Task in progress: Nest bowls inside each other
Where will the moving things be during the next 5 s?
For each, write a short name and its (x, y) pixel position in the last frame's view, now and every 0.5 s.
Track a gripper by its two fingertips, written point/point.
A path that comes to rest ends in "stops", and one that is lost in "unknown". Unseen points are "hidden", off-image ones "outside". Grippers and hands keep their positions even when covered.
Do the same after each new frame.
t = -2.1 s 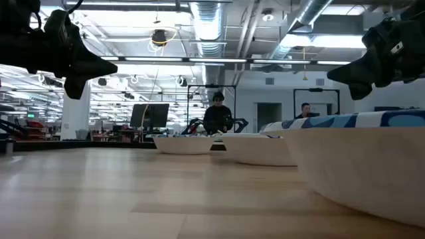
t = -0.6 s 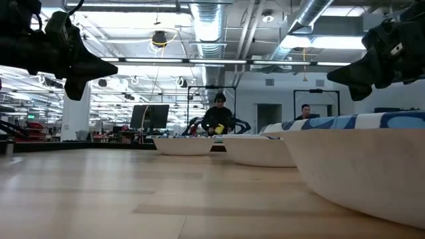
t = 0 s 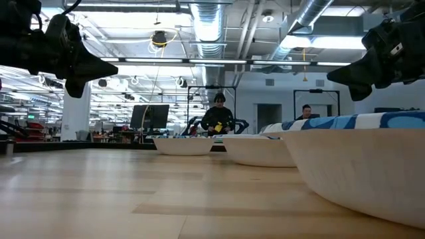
robot's left gripper: (118, 73)/(118, 73) (118, 72)/(118, 72) (119, 34)/(119, 34) (137, 2)/(137, 2) (171, 11)/(171, 11) (181, 32)/(181, 32) (229, 61)/(229, 61) (229, 63)/(229, 63) (225, 46)/(225, 46) (215, 49)/(215, 49) (212, 39)/(212, 39)
robot's right gripper: (329, 78)/(327, 79) (327, 77)/(326, 79) (325, 54)/(324, 57) (327, 34)/(326, 38) (331, 8)/(330, 10) (332, 35)/(331, 36) (318, 41)/(319, 42) (317, 57)/(318, 58) (301, 88)/(301, 87) (291, 97)/(291, 97) (295, 120)/(296, 119)

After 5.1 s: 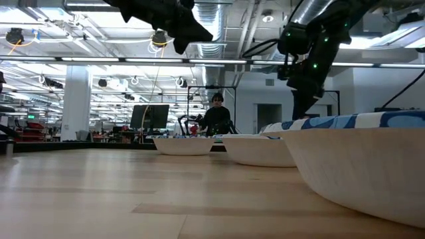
robot's left gripper: (212, 38)/(212, 38) (213, 38)/(213, 38) (213, 38)/(213, 38) (213, 38)/(213, 38) (215, 32)/(215, 32) (215, 31)/(215, 31) (216, 29)/(216, 29) (217, 28)/(217, 28) (218, 24)/(218, 24) (218, 22)/(218, 22) (219, 18)/(219, 18)
robot's right gripper: (292, 122)/(293, 121) (288, 122)/(289, 121) (289, 122)/(290, 122) (292, 124)/(296, 123) (293, 139)/(297, 138) (290, 149)/(294, 148) (289, 139)/(292, 138) (292, 139)/(296, 137) (290, 143)/(294, 141) (288, 144)/(293, 142) (287, 137)/(291, 135)

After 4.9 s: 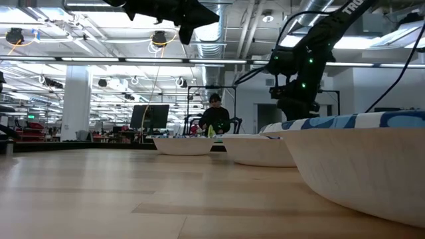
blue-patterned paper bowl: hidden hidden hidden hidden hidden hidden (276, 109) (270, 91) (267, 94) (261, 118) (247, 129)
blue-patterned paper bowl: (264, 150) (264, 150) (264, 150) (264, 150) (264, 150) (264, 150) (264, 150) (264, 150) (262, 150) (256, 150) (247, 150)
robot's left gripper: (219, 19)/(219, 19) (219, 0)/outside outside outside outside outside outside outside outside outside outside
robot's right gripper: (288, 138)/(292, 136) (290, 136)/(293, 133) (300, 140)/(303, 136) (300, 147)/(302, 143) (303, 151)/(304, 147) (303, 148)/(303, 148) (273, 95)/(273, 95) (280, 79)/(280, 79) (289, 93)/(289, 93) (272, 118)/(271, 117) (262, 123)/(261, 121)

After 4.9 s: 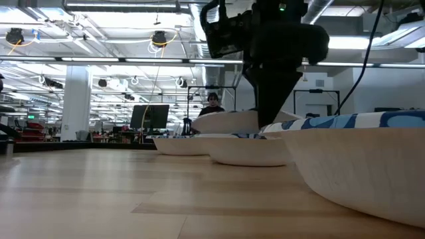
blue-patterned paper bowl: (248, 127) (245, 140) (244, 145) stops
robot's left gripper: outside outside (165, 3)/(165, 3) (169, 50)/(169, 50) (183, 72)/(183, 72) (184, 74)/(184, 74) (199, 57)/(199, 57) (196, 64)/(196, 64) (202, 97)/(202, 97) (200, 114)/(200, 114) (188, 121)/(188, 121)
robot's right gripper: (264, 130)/(262, 128) (249, 108)/(249, 108) (219, 52)/(221, 58) outside (213, 9)/(217, 15) outside outside outside (289, 9)/(283, 19) stops

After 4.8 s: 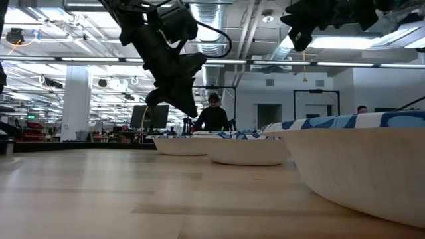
blue-patterned paper bowl: (184, 145) (184, 145) (183, 145) (183, 145) (183, 145) (183, 145) (183, 145) (183, 145) (182, 145) (185, 139) (201, 125)
robot's left gripper: (195, 117)/(195, 117) (180, 133)/(180, 133) (179, 135)/(179, 135) (184, 131)/(184, 130) (212, 95)/(213, 95) (213, 93)/(214, 92) (197, 103)/(200, 100) (190, 135)/(194, 134) (190, 141)/(194, 141) (187, 150)/(187, 150) (214, 94)/(214, 94)
robot's right gripper: (286, 10)/(280, 19) (285, 8)/(280, 18) (284, 5)/(279, 16) (284, 6)/(279, 16) (282, 9)/(278, 19) (282, 10)/(278, 20) (282, 10)/(278, 20) (283, 10)/(278, 20) (285, 5)/(280, 15) (286, 7)/(281, 17) (306, 9)/(300, 20)

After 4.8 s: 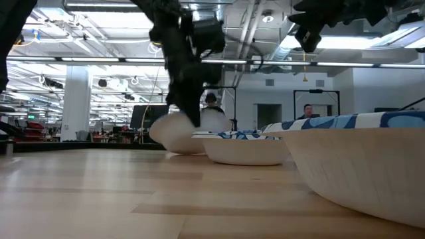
blue-patterned paper bowl: (191, 131) (218, 114) (239, 104) (242, 118) (244, 133) (245, 141) stops
robot's left gripper: (197, 126)/(197, 126) (229, 69)/(229, 69) (266, 92)/(266, 92) (263, 111)/(264, 111) (283, 98)/(294, 87) (331, 43)/(338, 28) (334, 17)/(338, 2) (301, 12)/(306, 2) (287, 28)/(291, 20) (287, 16)/(290, 9) (279, 13)/(282, 6)
robot's right gripper: (295, 7)/(289, 19) (324, 12)/(318, 23) (335, 0)/(328, 12) (337, 2)/(330, 13) (337, 2)/(330, 13) (336, 9)/(329, 20) (337, 11)/(331, 23) (331, 19)/(325, 30) (354, 64)/(350, 71) (365, 82)/(361, 85) (368, 79)/(365, 82)

